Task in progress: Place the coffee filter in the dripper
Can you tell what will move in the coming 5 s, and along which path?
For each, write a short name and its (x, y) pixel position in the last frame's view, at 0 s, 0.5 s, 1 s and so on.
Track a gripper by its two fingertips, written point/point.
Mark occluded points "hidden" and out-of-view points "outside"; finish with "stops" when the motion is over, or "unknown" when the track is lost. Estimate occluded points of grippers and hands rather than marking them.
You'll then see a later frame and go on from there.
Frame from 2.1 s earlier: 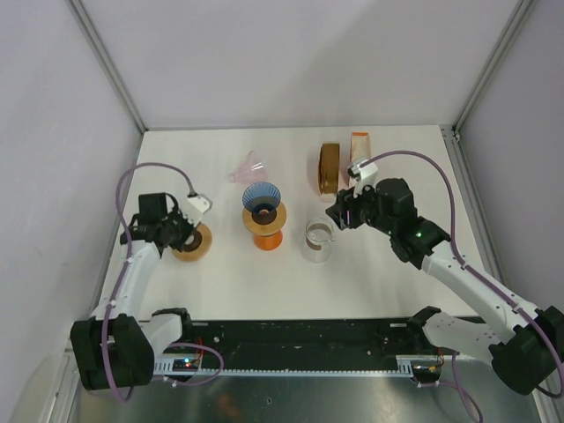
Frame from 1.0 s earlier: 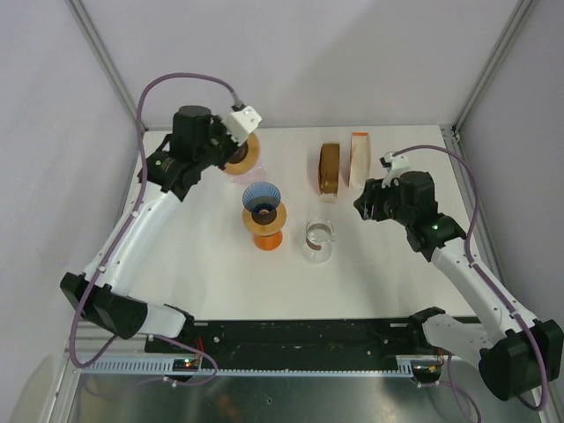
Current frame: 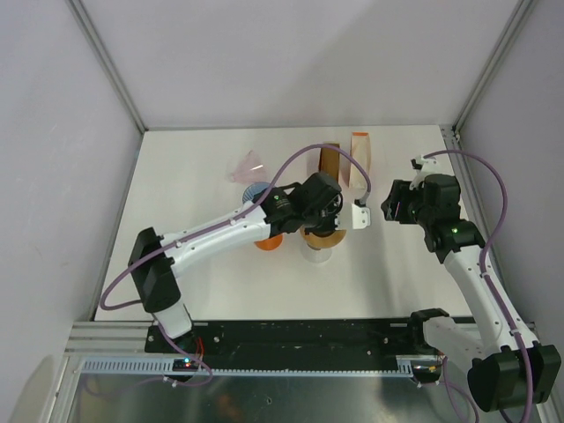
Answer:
pink transparent dripper: (249, 169) (249, 169) (249, 169) (249, 169) (249, 169) (249, 169) (249, 169) (247, 171) (240, 177) (244, 169) (245, 150)
robot's left gripper: (325, 217)/(325, 217) (322, 221)/(322, 221) (322, 216)/(322, 226) (324, 192)/(326, 212) (261, 103)/(281, 115) (234, 124)/(254, 132) (237, 145)/(254, 151) (239, 155)/(249, 159) (237, 169)/(239, 170) (236, 165)/(236, 165) (232, 139)/(232, 139)

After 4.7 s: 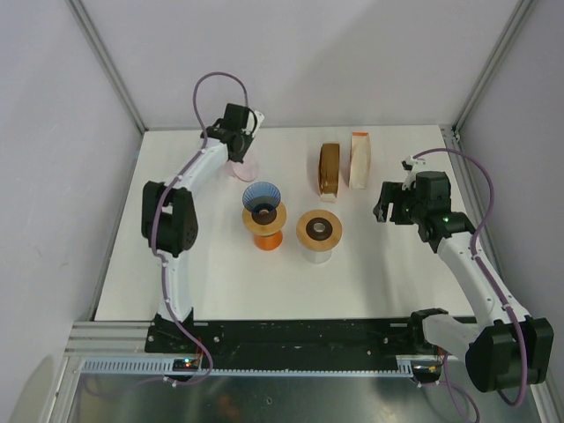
pink transparent dripper: (246, 166) (245, 141) (250, 124) (280, 147) (298, 174) (305, 178) (323, 184) (329, 196) (317, 210) stops
robot's left gripper: (234, 156)/(234, 156) (234, 128)/(234, 128) (237, 104)/(238, 104) (278, 128)/(279, 129) (300, 155)/(300, 155) (303, 160)/(303, 160) (298, 153)/(311, 169) (292, 148)/(312, 170) (297, 176)/(309, 190) (303, 196)/(308, 201) (305, 199)/(306, 201)
robot's right gripper: (375, 210)/(398, 210) (371, 207)/(394, 207) (344, 184)/(366, 179) (311, 168)/(336, 158) (314, 161)/(335, 155) (320, 166)/(320, 165) (342, 176)/(342, 176) (341, 188)/(341, 188) (330, 202)/(330, 202) stops

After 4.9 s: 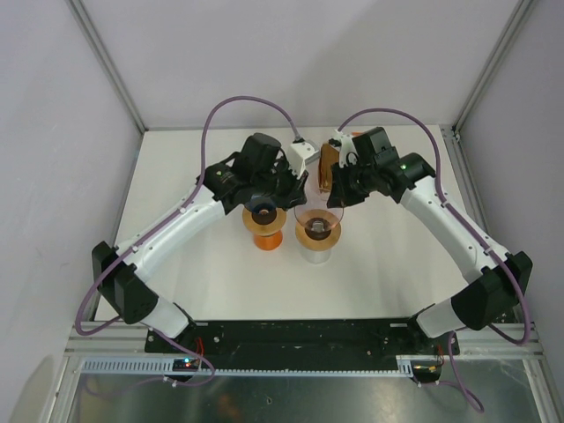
robot's left gripper: (305, 199)/(306, 201) (304, 198)/(305, 200) (304, 195)/(305, 196) (305, 197)/(307, 199) (307, 200)/(308, 201) (306, 202)/(307, 203) (308, 199)/(309, 200) (306, 201)/(309, 205) (304, 199)/(312, 208) (295, 179)/(310, 196) (248, 151)/(270, 167)
robot's right gripper: (330, 205)/(330, 205) (330, 203)/(330, 203) (330, 200)/(330, 200) (330, 203)/(330, 203) (330, 204)/(330, 204) (329, 206)/(329, 206) (330, 204)/(330, 204) (326, 205)/(328, 204) (321, 207)/(333, 203) (325, 181)/(347, 173) (371, 158)/(385, 159)

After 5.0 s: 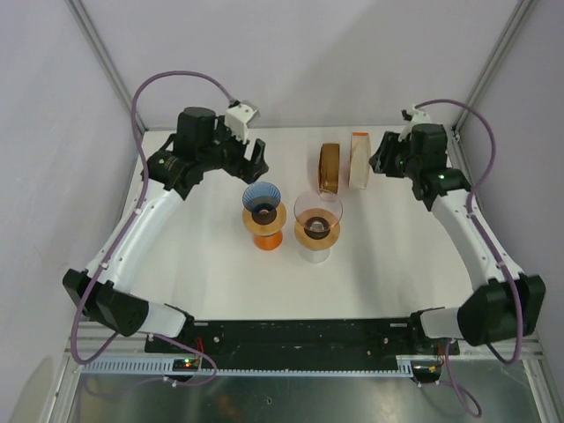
white paper coffee filter: (360, 160) (360, 160) (360, 160) (360, 160) (360, 160) (360, 160) (360, 160) (358, 154) (358, 148) (379, 146) (377, 153)
robot's left gripper: (245, 152)/(267, 167) (213, 168)/(237, 180) (211, 167)/(234, 179) (209, 167)/(232, 178) (210, 168)/(232, 179) (210, 168)/(232, 179) (210, 168)/(232, 178) (211, 168)/(233, 179) (213, 168)/(234, 180) (236, 164)/(255, 181) (288, 148)/(308, 177)
robot's right gripper: (371, 160)/(383, 161) (359, 174)/(366, 176) (357, 176)/(361, 178) (357, 184)/(361, 186) (358, 182)/(360, 183) (356, 184)/(358, 185) (357, 182)/(357, 182) (358, 172)/(358, 172) (369, 167)/(369, 167) (391, 168)/(391, 168) (381, 188)/(381, 188)

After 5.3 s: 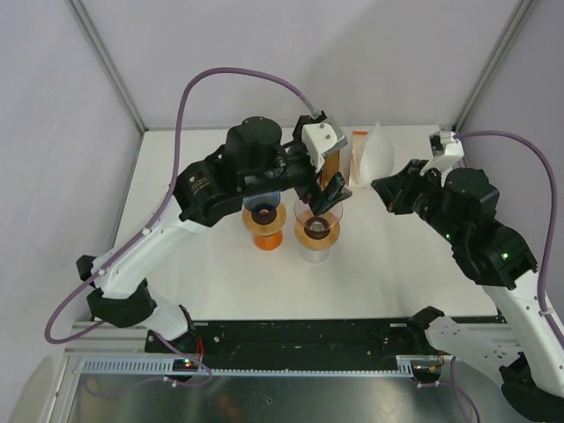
white paper coffee filter: (376, 155) (367, 154) (356, 159) (346, 171) (354, 171) (355, 176) (337, 201) (322, 207) (318, 206) stops
robot's left gripper: (330, 154)/(350, 190) (336, 137)/(359, 166) (344, 151)/(344, 151) (340, 163)/(340, 163) (337, 160)/(337, 160) (308, 138)/(330, 165) (271, 136)/(298, 164) (288, 166)/(307, 195) (294, 178)/(310, 204) (291, 184)/(304, 202) (292, 186)/(304, 204)
robot's right gripper: (375, 181)/(375, 181) (364, 177)/(364, 177) (359, 178)/(362, 178) (357, 166)/(370, 165) (366, 164)/(366, 164) (364, 163)/(364, 163) (337, 198)/(337, 198) (329, 206)/(329, 206) (327, 206)/(327, 206) (323, 206)/(328, 204) (323, 197)/(335, 192)

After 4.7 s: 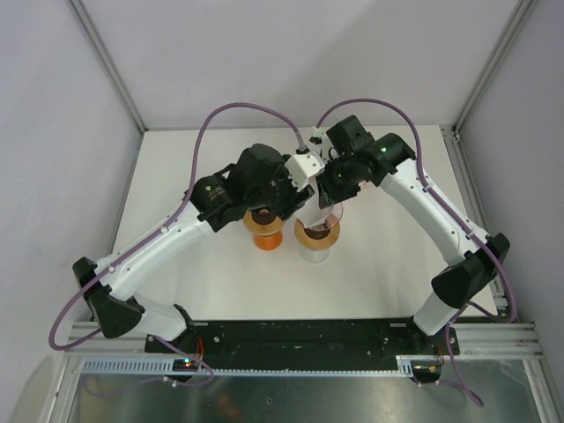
robot's left gripper: (292, 186)/(303, 203) (291, 182)/(304, 201) (243, 153)/(264, 170) (234, 154)/(256, 170) (235, 155)/(256, 171) (235, 155)/(256, 171) (235, 155)/(256, 171) (234, 155)/(256, 171) (233, 154)/(257, 172) (222, 150)/(249, 168) (213, 153)/(240, 169)
robot's right gripper: (322, 205)/(329, 202) (325, 189)/(338, 184) (313, 194)/(313, 194) (314, 214)/(314, 214) (312, 223)/(312, 223) (315, 225)/(315, 225) (315, 217)/(315, 217) (315, 213)/(317, 211) (306, 203)/(316, 195) (371, 145)/(384, 143) (368, 163)/(374, 162)

